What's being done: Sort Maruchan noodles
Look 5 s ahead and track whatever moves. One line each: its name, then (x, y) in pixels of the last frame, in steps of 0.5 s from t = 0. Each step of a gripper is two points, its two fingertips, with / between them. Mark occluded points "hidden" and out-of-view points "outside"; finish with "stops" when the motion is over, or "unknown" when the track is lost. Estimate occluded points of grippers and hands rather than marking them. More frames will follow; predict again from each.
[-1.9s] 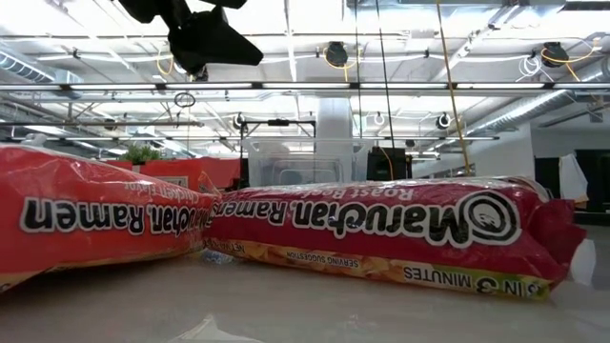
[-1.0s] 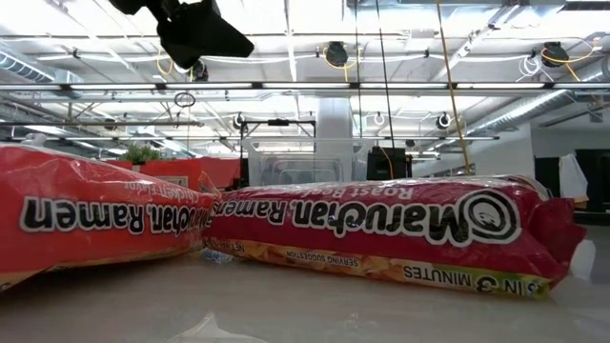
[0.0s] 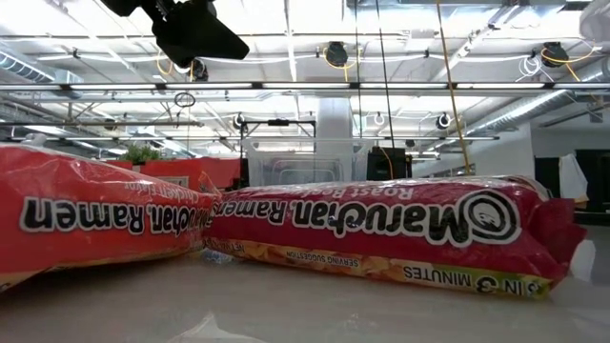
orange ramen packet: (164, 193) (164, 193) (164, 193) (164, 193) (164, 193) (164, 193) (164, 195) (157, 200) (155, 202) (153, 204) (170, 185)
robot's left gripper: (244, 52)/outside (240, 59)/(211, 7) (240, 71)/(209, 28) (247, 121)/(238, 107) (226, 130)/(210, 129) (178, 141)/(149, 142) (162, 171)/(130, 180) (159, 170)/(132, 188) (138, 151)/(115, 164) (135, 172)/(112, 184) (137, 189)/(114, 204)
robot's right gripper: outside outside outside outside outside/(401, 5) (381, 46)/(382, 58) (366, 24)/(366, 36) (367, 25)/(366, 37) (369, 30)/(368, 41) stops

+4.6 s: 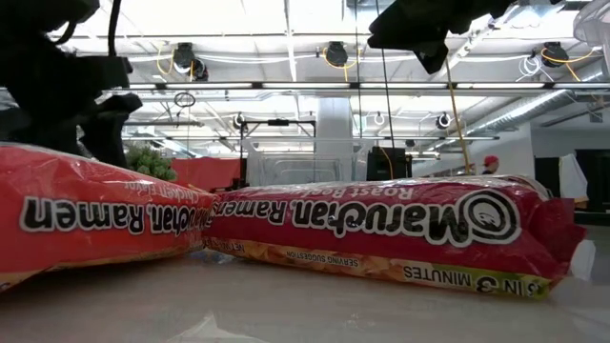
orange ramen packet: (152, 204) (174, 180) (196, 156) (218, 131) (211, 87) (204, 42) hidden hidden hidden hidden hidden
robot's left gripper: (127, 180)/(103, 192) (141, 188)/(123, 203) (148, 184)/(147, 184) (200, 98)/(200, 98) (202, 59)/(202, 59) (185, 15)/(185, 15) outside outside outside outside outside
robot's right gripper: (369, 31)/(369, 42) (368, 29)/(368, 41) (367, 26)/(367, 38) (336, 36)/(339, 47) (271, 60)/(283, 76) (267, 55)/(278, 67) (287, 45)/(294, 62) (290, 15)/(295, 46) stops

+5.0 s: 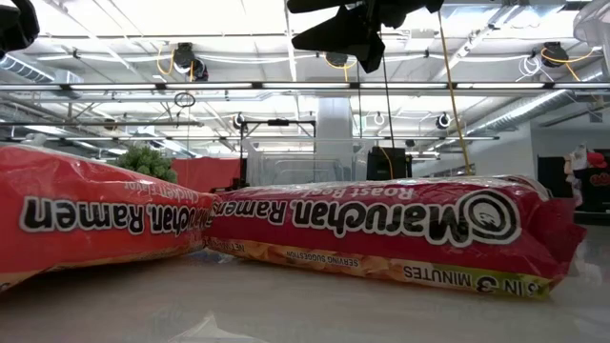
robot's left gripper: outside outside outside outside outside outside outside outside (36, 47)/(35, 47) outside outside
robot's right gripper: (291, 11)/(296, 44) (291, 11)/(296, 44) (289, 18)/(295, 49) (291, 28)/(297, 58) (304, 57)/(310, 84) (306, 60)/(311, 86) (309, 65)/(314, 89) (331, 88)/(331, 110) (369, 51)/(359, 84) (381, 52)/(368, 86) (408, 64)/(388, 100)

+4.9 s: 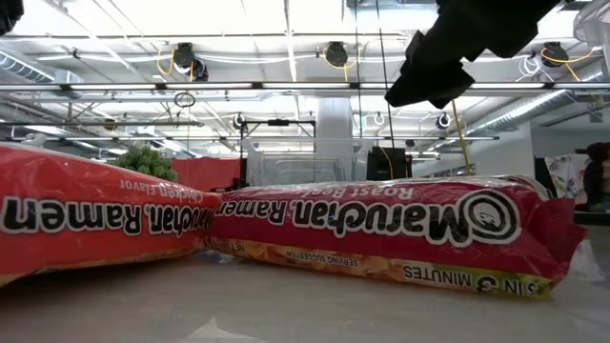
dark red roast beef ramen packet: (393, 232) (393, 232) (393, 232) (393, 232) (401, 232) (396, 218) (376, 93) (351, 66) (337, 49) (335, 42) (326, 37)
robot's left gripper: outside outside outside outside outside outside outside outside (218, 27)/(210, 16) (265, 32)/(254, 12) (291, 28)/outside
robot's right gripper: (413, 61)/(391, 98) (413, 47)/(395, 92) (448, 89)/(429, 124) (532, 166)/(486, 187) (513, 222)/(475, 231) (458, 197)/(457, 198) (371, 21)/(371, 21) outside outside outside outside

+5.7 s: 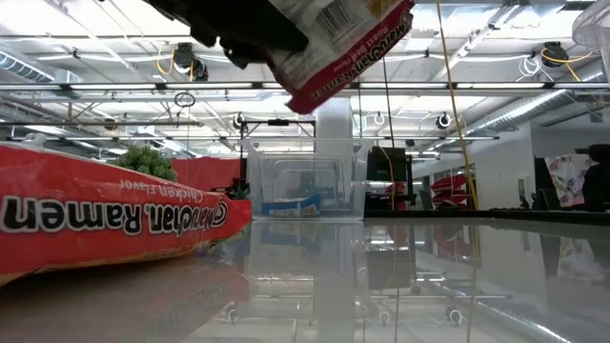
dark red roast beef ramen packet: (329, 34) (309, 67) (301, 79) (294, 91) (289, 92) (284, 93) (291, 83) (297, 75) (298, 76) (298, 80) (327, 52)
robot's left gripper: (307, 60)/(302, 47) (284, 86)/(281, 84) (274, 95)/(274, 101) (270, 104)/(270, 109) (266, 102)/(265, 107) (260, 109)/(258, 114) (268, 98)/(267, 101) (273, 93)/(272, 94) (272, 93)/(272, 93) (254, 82)/(255, 76) (190, 76)/(189, 67)
robot's right gripper: outside outside (312, 23)/(321, 38) (303, 34)/(310, 47) (287, 72)/(292, 76) (300, 32)/(302, 43) (304, 66)/(308, 73) (298, 61)/(299, 68) (298, 65)/(298, 68) (298, 67)/(299, 70) (311, 62)/(312, 69)

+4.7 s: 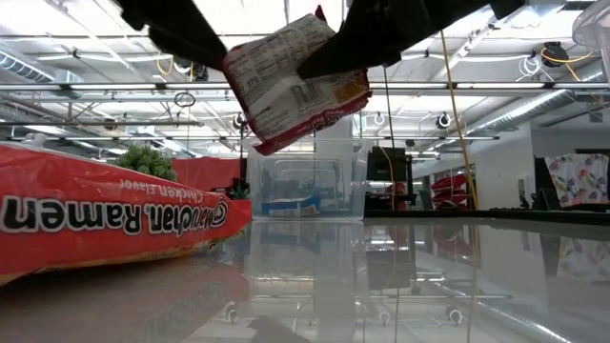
dark red roast beef ramen packet: (297, 83) (347, 31) (376, 0) hidden hidden hidden hidden hidden hidden hidden hidden
robot's left gripper: (228, 68)/(226, 56) (186, 82)/(185, 75) (186, 84)/(185, 73) (183, 83)/(181, 69) (183, 83)/(181, 69) (183, 83)/(181, 69) (183, 82)/(180, 69) (183, 82)/(180, 69) (183, 82)/(180, 69) (183, 82)/(179, 70) (176, 86)/(167, 72)
robot's right gripper: (301, 72)/(302, 76) (323, 26)/(322, 40) outside outside outside outside outside outside outside outside outside/(307, 16)

